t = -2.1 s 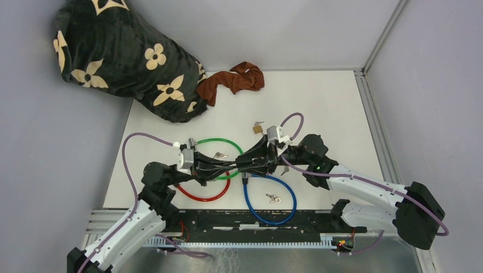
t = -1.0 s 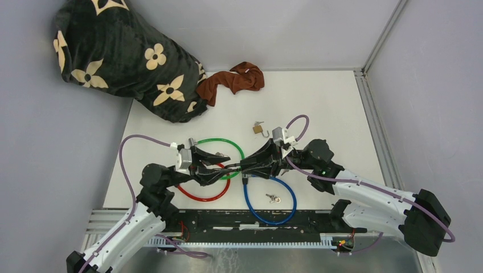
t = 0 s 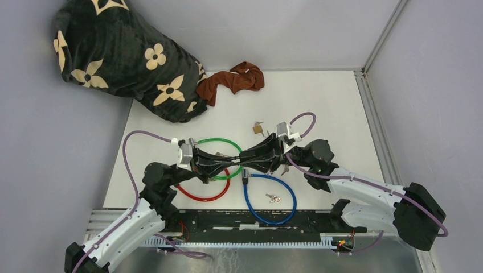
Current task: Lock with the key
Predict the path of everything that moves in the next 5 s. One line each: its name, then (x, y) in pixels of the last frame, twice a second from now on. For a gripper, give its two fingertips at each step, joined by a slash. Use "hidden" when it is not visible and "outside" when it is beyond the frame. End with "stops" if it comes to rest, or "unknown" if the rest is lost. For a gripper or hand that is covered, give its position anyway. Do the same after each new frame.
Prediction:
black padlock: (241, 161) (239, 157) (237, 150) (237, 149) (235, 145) (232, 141) (231, 140) (233, 144) (235, 146) (235, 146) (240, 156)
robot's left gripper: (234, 160)/(234, 160) (234, 158)/(234, 158) (234, 150)/(234, 150) (235, 148)/(235, 148) (235, 146)/(235, 146) (233, 141)/(233, 141) (231, 138)/(231, 138) (235, 148)/(235, 148) (236, 149)/(236, 149) (236, 148)/(236, 148) (234, 154)/(234, 154)
robot's right gripper: (240, 162)/(240, 154) (237, 160)/(237, 152) (235, 155)/(235, 147) (234, 152)/(235, 144) (233, 150)/(234, 143) (230, 145)/(231, 138) (228, 143)/(229, 136) (233, 150)/(232, 142) (232, 151)/(231, 143) (232, 150)/(231, 142) (233, 164)/(232, 148)

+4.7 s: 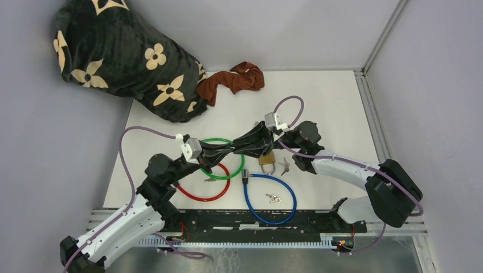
black padlock: (235, 146) (243, 162) (245, 171) (240, 168) (228, 155) (219, 146) hidden (298, 140) (304, 143) stops
black-headed key: hidden hidden hidden hidden (276, 151) (292, 146) (305, 153) (309, 156) hidden hidden (309, 159)
robot's left gripper: (235, 149)/(235, 149) (234, 162)/(234, 162) (234, 171)/(234, 171) (234, 172)/(234, 172) (222, 157)/(222, 157) (213, 149)/(213, 149) (267, 134)/(267, 134) (298, 138)/(298, 138) (303, 143)/(302, 158) (284, 134)/(289, 154) (219, 136)/(235, 146)
robot's right gripper: (232, 151)/(231, 143) (241, 179)/(239, 158) (255, 178)/(254, 162) (251, 172)/(251, 172) (279, 153)/(279, 153) (293, 143)/(293, 143) (306, 158)/(309, 158) (318, 149)/(326, 151) (319, 149)/(328, 150) (312, 139)/(320, 138) (265, 126)/(279, 118)

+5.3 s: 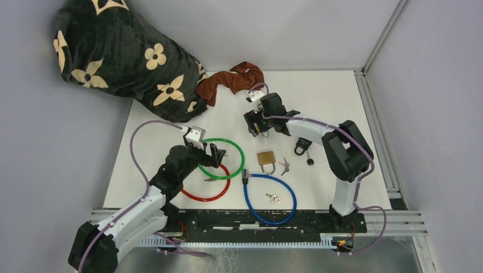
small brass padlock: (260, 130) (256, 131) (248, 132) (244, 132) hidden (242, 131) (246, 136) (249, 142) (251, 147) (252, 147) (248, 158)
robot's left gripper: (208, 144)/(225, 150) (210, 142)/(225, 148) (217, 146)/(229, 157) (213, 139)/(227, 150) (209, 138)/(224, 147) (210, 140)/(224, 148) (213, 144)/(225, 150) (230, 149)/(243, 150) (242, 150)/(250, 151) (252, 148)/(252, 148) (248, 157)/(248, 157)
robot's right gripper: (251, 129)/(264, 121) (257, 131)/(261, 128) (252, 133)/(252, 133) (248, 135)/(253, 129) (243, 137)/(251, 129) (244, 135)/(251, 129) (249, 135)/(250, 134) (255, 153)/(256, 151) (252, 154)/(255, 151) (251, 152)/(253, 148) (259, 163)/(262, 146)

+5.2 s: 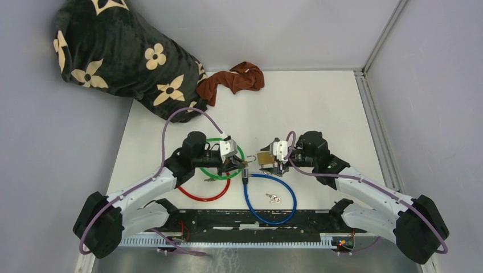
small brass padlock: (247, 161) (245, 171) (245, 171) (246, 165) (247, 163) (248, 161) (248, 162) (248, 163) stops
robot's right gripper: (260, 169)/(260, 151) (248, 176)/(246, 164) (246, 172)/(246, 172) (250, 168)/(250, 168) (250, 165)/(250, 165) (251, 170)/(251, 162) (259, 168)/(259, 156) (256, 167)/(256, 163) (254, 164)/(254, 164) (253, 158)/(253, 158) (254, 163)/(254, 163)

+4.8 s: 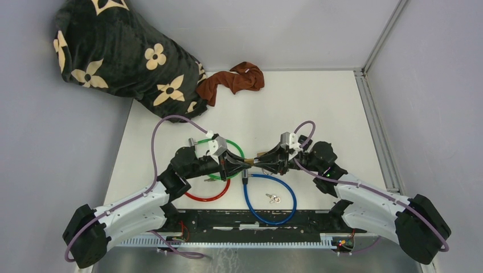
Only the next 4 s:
small brass padlock: (251, 161) (254, 165) (255, 168) (255, 168) (256, 173) (258, 181) (259, 144) stops
small silver key: hidden (244, 167) (245, 169) (245, 168) (246, 173) (248, 181) hidden hidden (248, 141)
robot's left gripper: (251, 163)/(251, 163) (246, 158)/(250, 174) (246, 161)/(248, 171) (247, 166)/(248, 170) (236, 161)/(236, 161) (241, 182)/(241, 182) (244, 140)/(244, 140) (247, 133)/(250, 147) (234, 119)/(245, 140)
robot's right gripper: (253, 164)/(254, 160) (257, 165)/(257, 165) (258, 168)/(258, 168) (258, 168)/(258, 168) (266, 163)/(266, 163) (262, 179)/(262, 179) (261, 142)/(261, 142) (261, 142)/(267, 140) (281, 126)/(299, 118)

